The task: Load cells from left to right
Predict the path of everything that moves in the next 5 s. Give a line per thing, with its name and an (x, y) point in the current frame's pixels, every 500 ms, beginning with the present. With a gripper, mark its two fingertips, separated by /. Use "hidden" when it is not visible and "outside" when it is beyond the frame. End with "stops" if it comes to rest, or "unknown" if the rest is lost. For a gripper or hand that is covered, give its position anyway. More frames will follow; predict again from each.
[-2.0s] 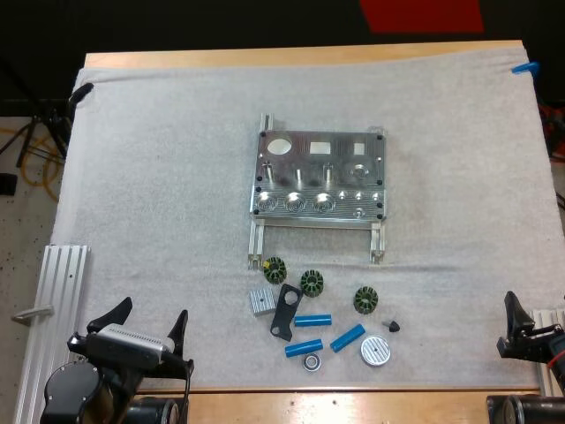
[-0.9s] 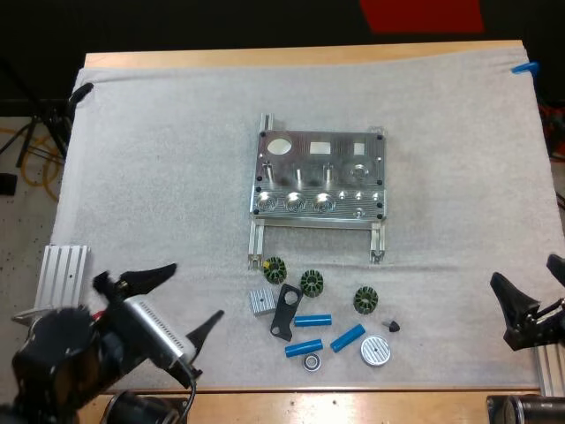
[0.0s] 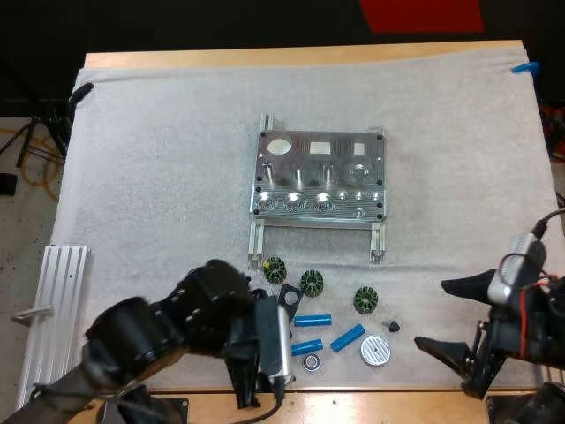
blue cylindrical battery cell: (304, 348) (304, 348) (304, 348) hidden (304, 348) (302, 353) hidden (292, 325) (294, 322) (297, 320) (311, 298)
robot's left gripper: (287, 320)/(299, 374) (290, 328)/(303, 374) (303, 334)/(311, 364) (314, 334)/(322, 363) (312, 342)/(316, 358) (305, 347)/(308, 360) (303, 331)/(307, 345) (291, 319)/(296, 334) (294, 316)/(300, 331) (301, 312)/(307, 327) (302, 308)/(311, 333)
robot's right gripper: (419, 339)/(437, 280) (408, 343)/(422, 285) (408, 343)/(422, 285) (409, 340)/(425, 282) (410, 338)/(426, 280) (410, 336)/(428, 280) (397, 320)/(430, 275) (342, 322)/(364, 286) (302, 326)/(313, 302) (302, 322)/(307, 309) (303, 319)/(308, 308)

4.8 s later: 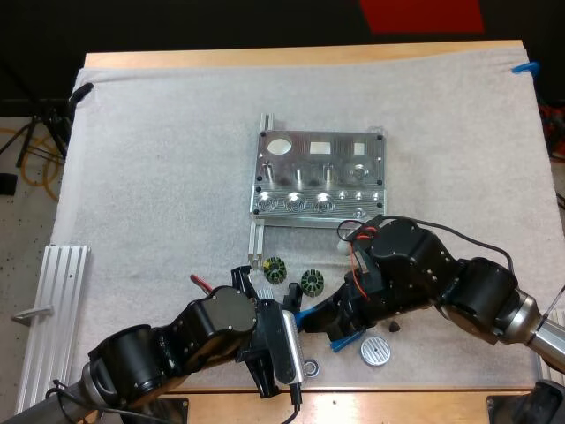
blue cylindrical battery cell: (298, 319) (326, 274) (353, 229) hidden hidden hidden hidden hidden hidden hidden hidden
robot's left gripper: (302, 314)/(308, 329) (288, 279)/(311, 326) (247, 266)/(283, 305) (204, 237)/(248, 259) (213, 237)/(254, 264) stops
robot's right gripper: (304, 322)/(308, 310) (304, 308)/(310, 297) (352, 228)/(363, 221) (354, 191)/(365, 182) (342, 186)/(352, 178) (344, 191)/(353, 182) (342, 187)/(351, 178) (342, 185)/(350, 176) (342, 186)/(351, 177) (342, 191)/(351, 181) (344, 194)/(352, 185)

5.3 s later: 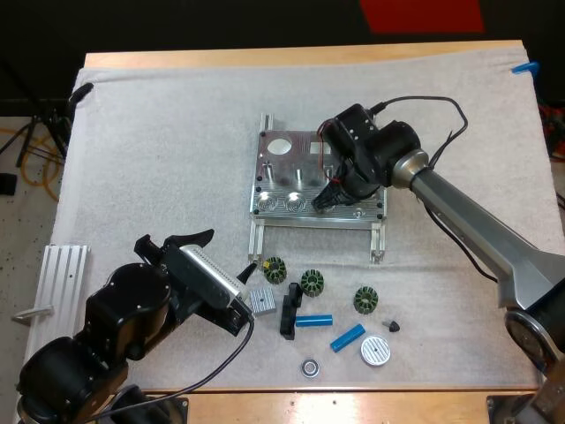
blue cylindrical battery cell: (313, 321) (313, 321) (313, 321) (313, 321) (313, 321) (313, 321) (313, 321) (313, 320) (314, 315) (315, 310) (315, 303)
robot's left gripper: (215, 236)/(256, 263) (215, 236)/(256, 263) (215, 236)/(256, 263) (220, 238)/(259, 268) (253, 247)/(284, 285) (283, 255)/(306, 295) (321, 282)/(330, 322) (317, 298)/(323, 329) (317, 297)/(323, 326) (314, 285)/(321, 314) (320, 297)/(322, 309)
robot's right gripper: (342, 191)/(350, 182) (338, 190)/(346, 181) (332, 196)/(352, 175) (336, 182)/(367, 151) (342, 222)/(375, 185) (377, 295)/(413, 260) (407, 317)/(444, 283) (407, 318)/(444, 283) (407, 317)/(444, 283) (406, 315)/(442, 281) (402, 311)/(438, 277)

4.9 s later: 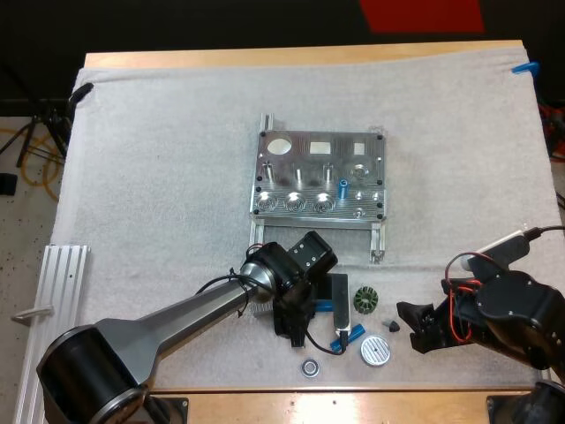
blue cylindrical battery cell: (316, 306) (310, 295) (305, 284) (301, 277) (302, 277) (306, 272) (311, 264) (317, 255) (335, 204) hidden hidden
robot's left gripper: (320, 297)/(322, 309) (318, 286)/(320, 298) (305, 270)/(309, 284) (298, 272)/(302, 287) (301, 268)/(305, 284) (310, 262)/(314, 277) (314, 257)/(318, 273) (300, 240)/(316, 280) (251, 240)/(283, 277) (246, 240)/(281, 274) (247, 238)/(282, 272)
robot's right gripper: (402, 311)/(439, 277) (405, 272)/(450, 246) (386, 266)/(424, 243) (328, 271)/(345, 250) (318, 278)/(331, 259) (314, 274)/(326, 254) (318, 266)/(323, 258) (321, 253)/(328, 246) (332, 203)/(342, 195) (357, 168)/(367, 161) (361, 185)/(372, 178)

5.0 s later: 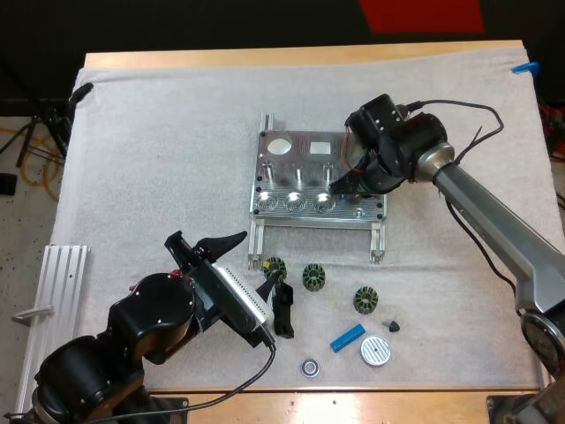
robot's left gripper: (247, 238)/(282, 272) (247, 238)/(282, 272) (247, 238)/(282, 272) (247, 238)/(282, 272) (247, 238)/(282, 272) (247, 238)/(282, 272) (247, 238)/(282, 272) (247, 238)/(282, 272) (248, 239)/(283, 273) (276, 257)/(304, 295) (308, 302)/(330, 345)
robot's right gripper: (361, 185)/(372, 178) (359, 185)/(369, 178) (356, 188)/(365, 180) (358, 189)/(368, 182) (355, 185)/(365, 178) (354, 185)/(364, 178) (354, 186)/(363, 179) (347, 186)/(381, 161) (348, 182)/(387, 149) (386, 257)/(426, 219) (441, 336)/(478, 295)

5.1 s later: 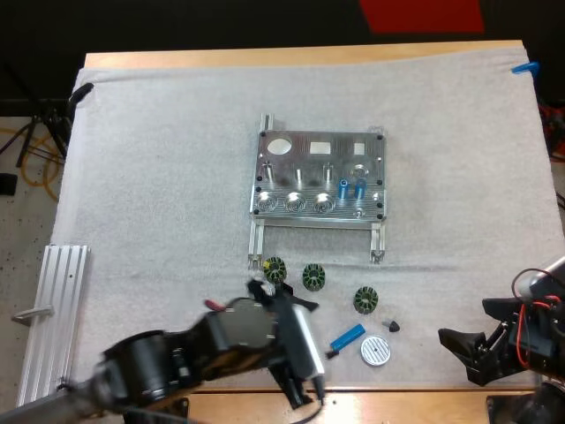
blue cylindrical battery cell: (348, 337) hidden (348, 337) (343, 323) (338, 310) (330, 304) (326, 304) (328, 299) stops
robot's left gripper: (320, 313)/(342, 355) (346, 335)/(369, 368) (340, 325)/(363, 351) (346, 330)/(359, 345) (350, 308)/(357, 320) (320, 303)/(327, 318) (326, 298)/(332, 313) (324, 298)/(331, 313) stops
robot's right gripper: (441, 338)/(477, 297) (439, 341)/(475, 301) (439, 341)/(475, 301) (440, 342)/(475, 301) (437, 320)/(479, 289) (367, 309)/(395, 275) (336, 309)/(346, 288) (332, 308)/(341, 289) (330, 307)/(342, 281) (328, 306)/(341, 279) (332, 297)/(337, 286)

